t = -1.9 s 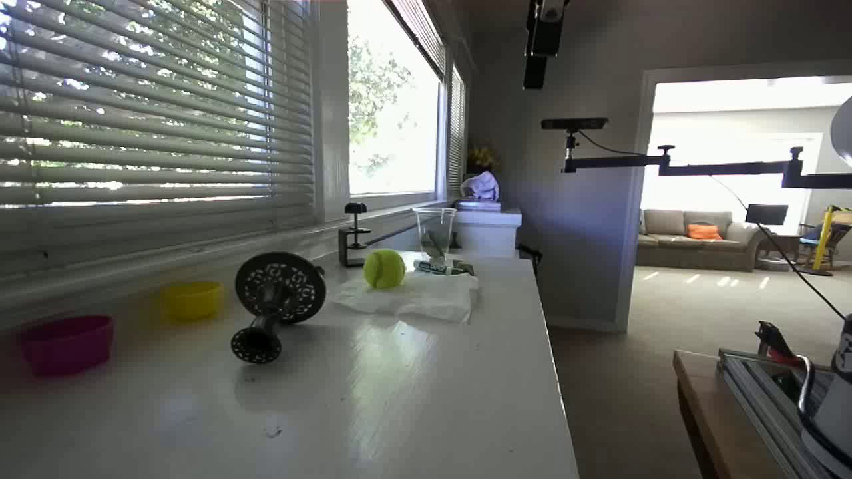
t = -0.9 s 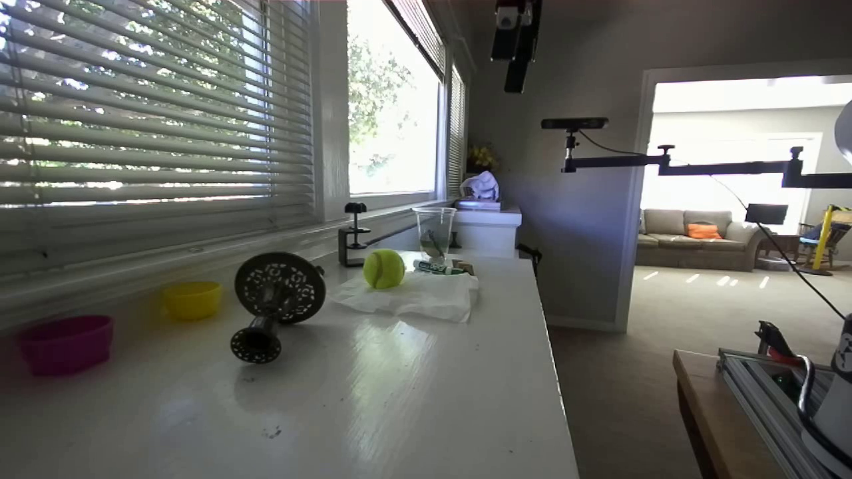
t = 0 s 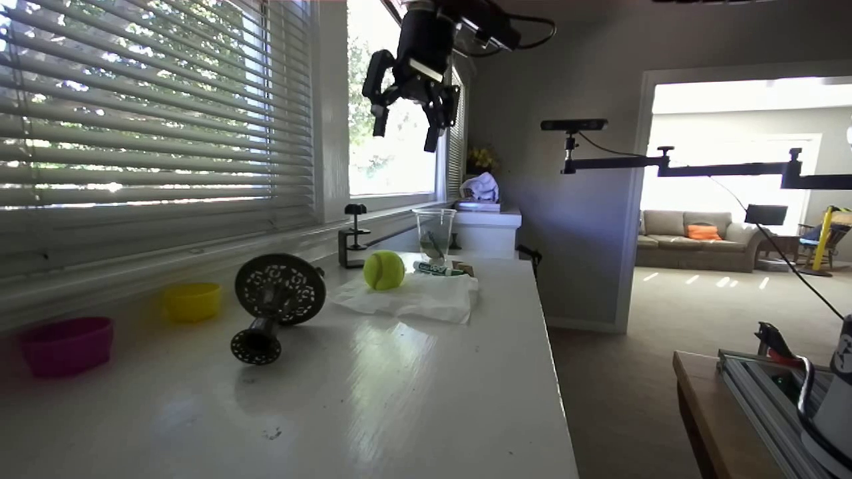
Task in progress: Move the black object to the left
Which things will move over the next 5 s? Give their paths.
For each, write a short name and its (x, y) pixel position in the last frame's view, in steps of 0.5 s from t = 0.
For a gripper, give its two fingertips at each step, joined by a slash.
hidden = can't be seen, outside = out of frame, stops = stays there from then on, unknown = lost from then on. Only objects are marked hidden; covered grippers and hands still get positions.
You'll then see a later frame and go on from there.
black metal clamp: (353, 237) (353, 237) (353, 237) (353, 237) (350, 238) (352, 238) (358, 230) (360, 235) (358, 257) stops
gripper: (428, 152)/(381, 138) (397, 173)/(350, 163) (384, 189)/(341, 183) (370, 213)/(332, 210) (358, 215)/(334, 213) (360, 218)/(338, 217) (369, 221)/(356, 220) (374, 203)/(373, 203) (352, 167)/(352, 167) (376, 168)/(356, 164) (402, 204)/(360, 203)

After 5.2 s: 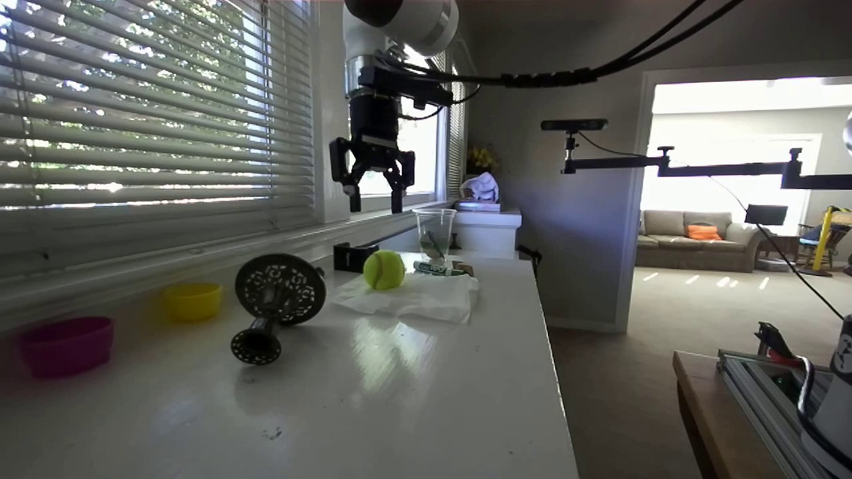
gripper: (397, 213)/(359, 212) (382, 214)/(345, 213) (378, 225)/(352, 225) (393, 233)/(368, 234) (417, 241)/(394, 242) (418, 237)/(396, 238) (411, 218)/(382, 217) (459, 175)/(429, 170) (458, 174)/(419, 168) (451, 182)/(408, 176) (448, 196)/(406, 191)

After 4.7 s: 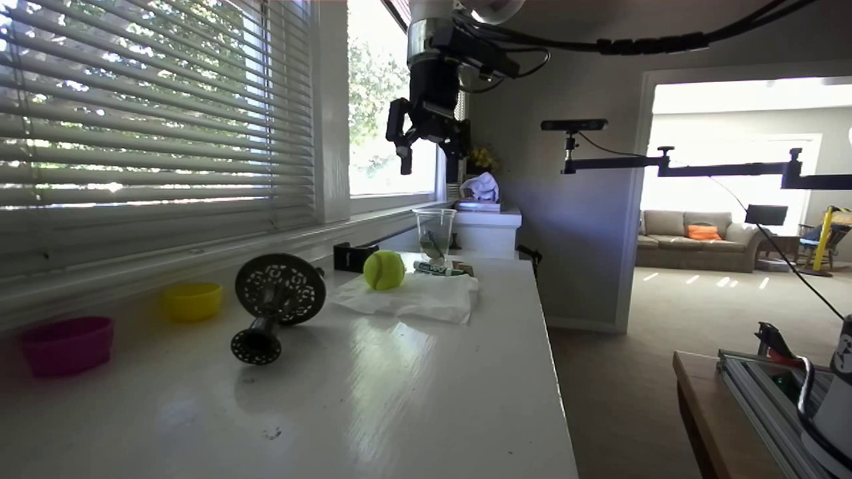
gripper: (451, 183)/(409, 177) (433, 210)/(394, 207) (397, 220)/(366, 220) (383, 230)/(359, 233) (375, 243)/(351, 246) (369, 247)/(350, 250) (361, 250)/(355, 251) (366, 248)/(350, 250) (359, 239)/(342, 241) (354, 251)/(339, 253) (352, 260)/(348, 260)

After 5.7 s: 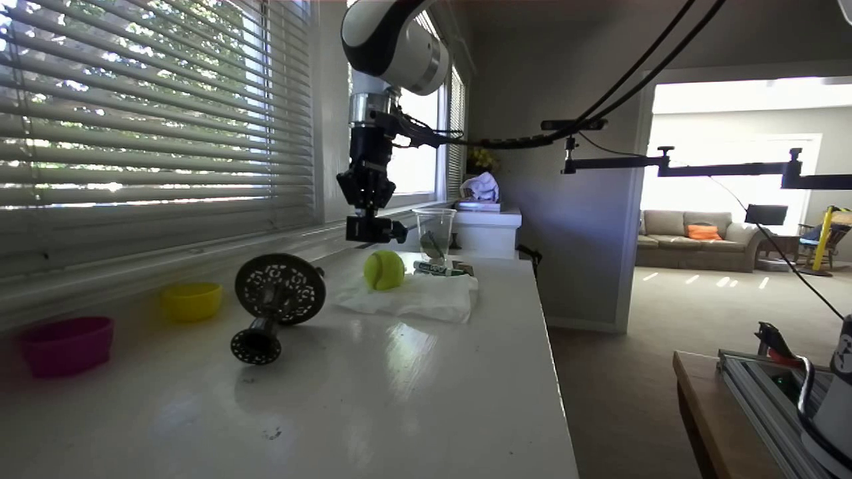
black metal clamp: (374, 230) (382, 209) (382, 194) (364, 174) (348, 168) (333, 165) (245, 93) (297, 165) (286, 178) (233, 169) (171, 180)
gripper: (368, 231)/(365, 231) (377, 210)/(375, 210) (378, 194)/(375, 194) (360, 169)/(357, 168) (362, 178)/(360, 177) (335, 168)/(332, 167) (256, 94)/(254, 90) (311, 168)/(312, 166) (309, 180)/(312, 177) (278, 171)/(283, 168) (182, 175)/(187, 172)

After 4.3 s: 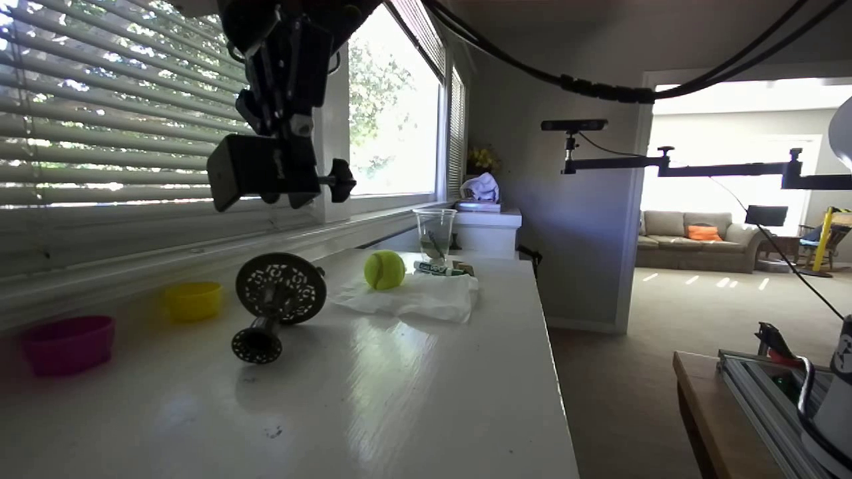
black metal clamp: (274, 172) (186, 167) (159, 198) (136, 233) (113, 267) (114, 286) (114, 306) (114, 326) (110, 363) (106, 394) (106, 402)
gripper: (301, 174)/(306, 171) (223, 171)/(228, 168) (158, 190)/(163, 188) (147, 238)/(153, 236) (158, 255)/(164, 254) (195, 256)/(201, 254) (176, 276)/(182, 274) (160, 307)/(166, 306) (161, 320)/(167, 319) (153, 376)/(160, 375) (147, 383)/(154, 382)

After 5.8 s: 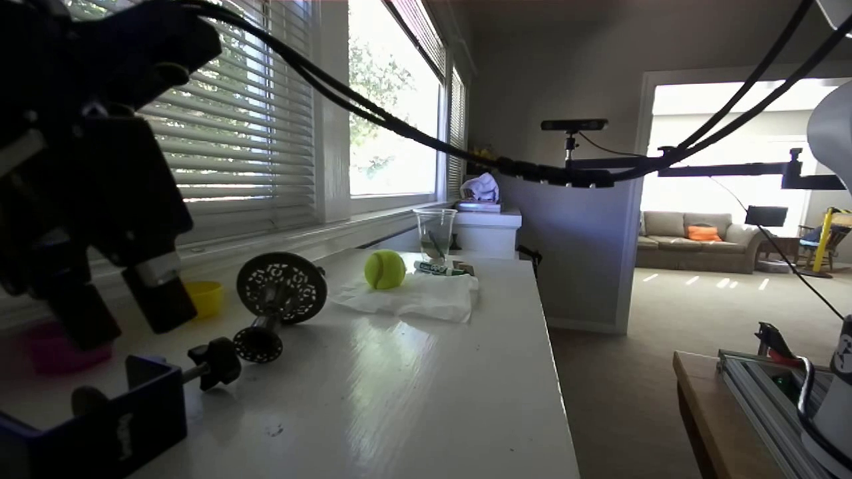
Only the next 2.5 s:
gripper: (111, 346)/(178, 331) (180, 259)/(245, 240) (247, 203)/(298, 168) (334, 197)/(360, 162) (386, 197)/(384, 178) (386, 178)/(363, 167)

